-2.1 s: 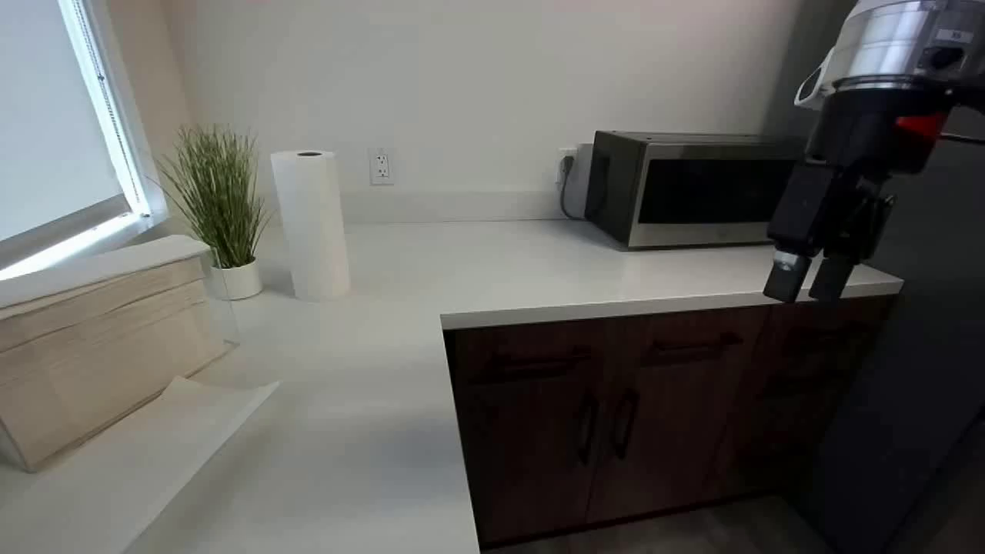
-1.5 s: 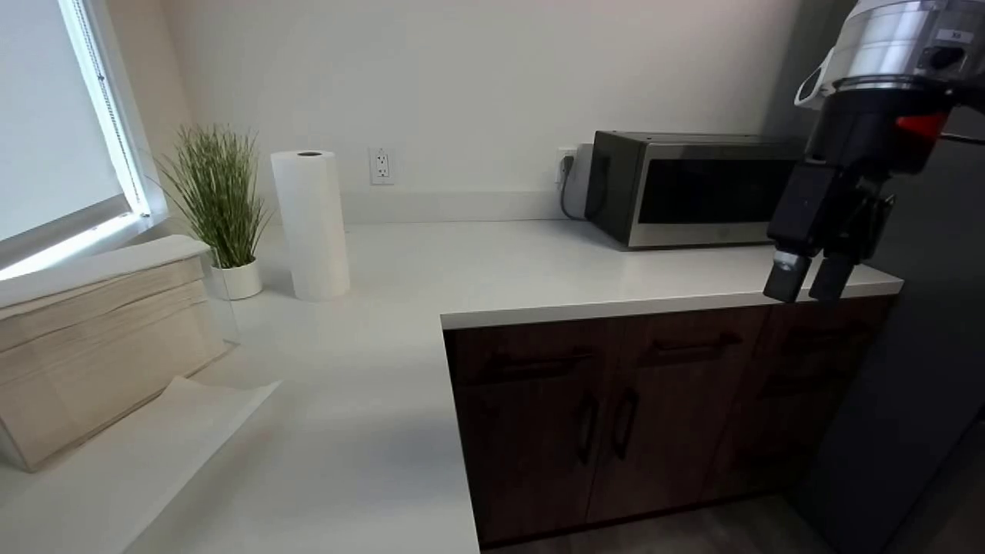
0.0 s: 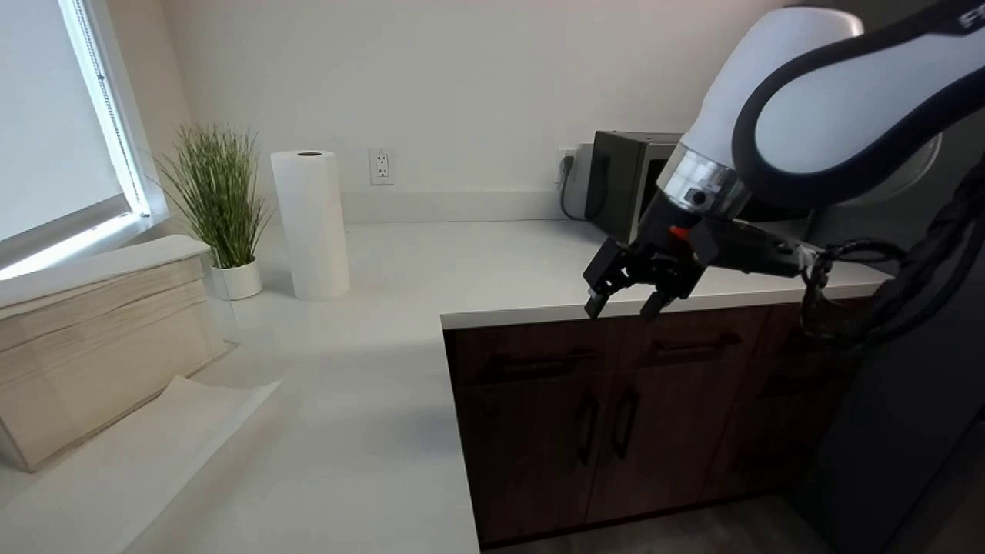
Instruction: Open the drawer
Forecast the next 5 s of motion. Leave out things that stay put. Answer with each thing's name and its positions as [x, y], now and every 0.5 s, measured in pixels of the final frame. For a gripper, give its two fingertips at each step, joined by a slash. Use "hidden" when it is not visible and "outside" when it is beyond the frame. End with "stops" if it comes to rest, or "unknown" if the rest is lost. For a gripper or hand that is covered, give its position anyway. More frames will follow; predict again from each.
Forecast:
gripper: [644, 316]/[593, 314] [598, 353]/[549, 351] [551, 370]/[503, 366] [556, 378]/[507, 372] [554, 411]/[504, 405] [541, 439]/[492, 434] [529, 450]/[481, 446] [513, 458]/[467, 452] [506, 469]/[462, 463] [508, 475]/[463, 468] [532, 488]/[487, 480]

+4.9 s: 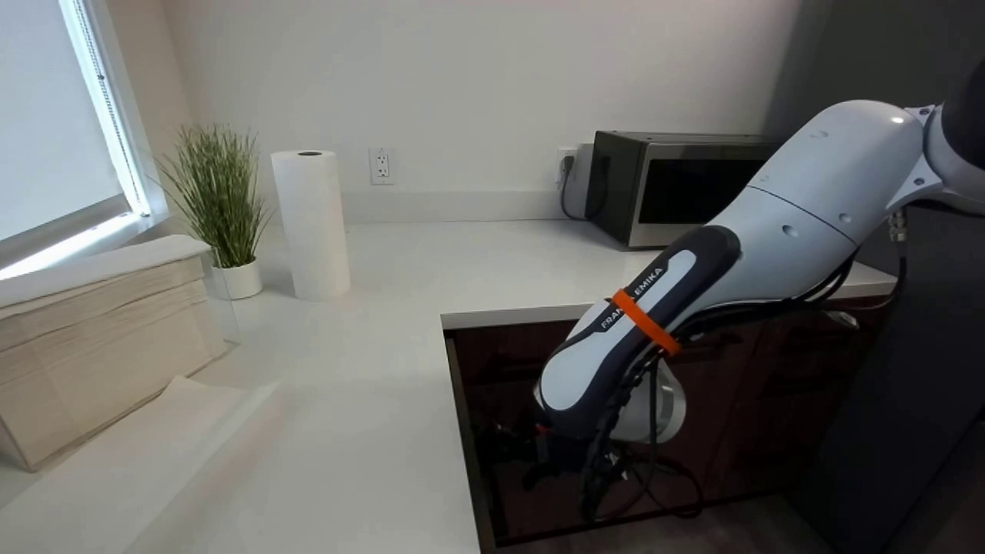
white drawer with dark wood front: [431, 459] [451, 459] stops
gripper: [523, 483]/[477, 476] [554, 485]/[510, 476] [582, 454]/[538, 445] [598, 424]/[552, 419] [610, 386]/[563, 395] [607, 380]/[571, 400] [577, 374]/[566, 398] [531, 380]/[531, 382] [518, 382]/[518, 382] [485, 398]/[485, 398] [476, 425]/[476, 425]

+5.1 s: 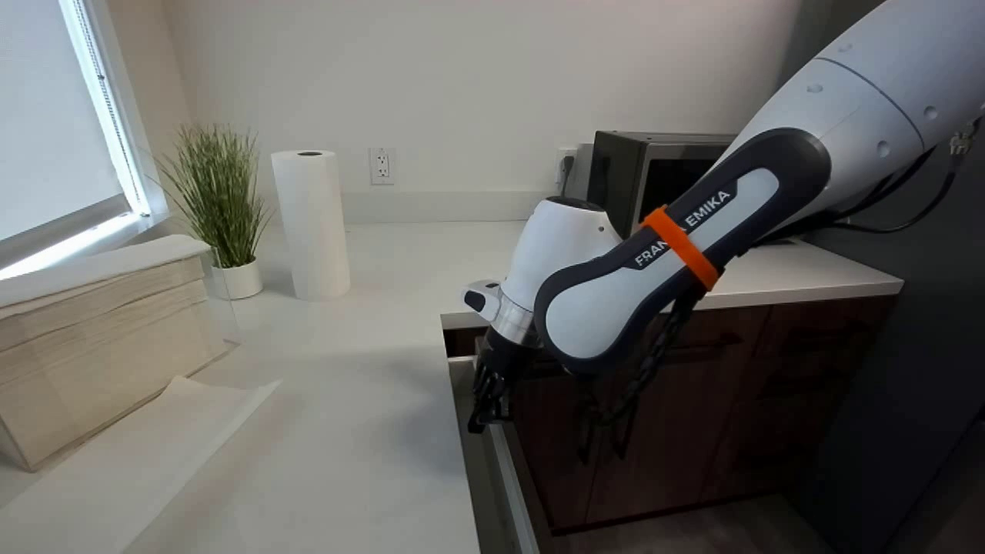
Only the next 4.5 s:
white drawer with dark wood front: [459, 459] [461, 459] [472, 459] [492, 459] [516, 459] [546, 457] [566, 457] stops
gripper: [476, 427]/[476, 427] [492, 441]/[492, 441] [511, 443]/[511, 443] [538, 440]/[538, 440] [581, 448]/[581, 448] [635, 475]/[635, 475] [700, 486]/[700, 486] [737, 461]/[738, 461] [705, 325]/[699, 336] [748, 256]/[713, 274]

